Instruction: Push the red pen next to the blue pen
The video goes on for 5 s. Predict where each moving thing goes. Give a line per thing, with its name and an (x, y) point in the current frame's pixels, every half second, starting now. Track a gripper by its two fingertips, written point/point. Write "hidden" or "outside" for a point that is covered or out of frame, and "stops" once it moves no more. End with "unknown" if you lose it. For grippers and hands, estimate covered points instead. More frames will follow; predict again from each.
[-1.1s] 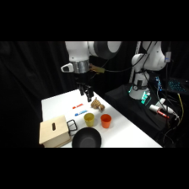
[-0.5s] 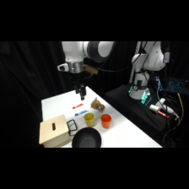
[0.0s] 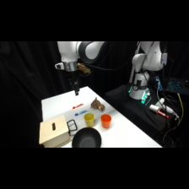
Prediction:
red pen: (78, 106) (78, 106) (78, 106) (78, 106) (78, 106) (78, 106) (78, 106) (79, 107) (81, 110) (84, 113) (83, 113)
blue pen: (82, 113) (82, 113) (82, 113) (82, 113) (82, 113) (82, 113) (82, 113) (82, 113) (82, 113) (83, 116) (83, 116)
gripper: (73, 89)/(77, 95) (71, 85)/(74, 90) (71, 84)/(73, 89) (72, 87)/(74, 92) (72, 93)/(73, 97) (71, 96)/(73, 101) (73, 98)/(75, 103) (74, 101)/(77, 106) (76, 105)/(79, 110) (77, 107)/(81, 113) (77, 99)/(80, 105)

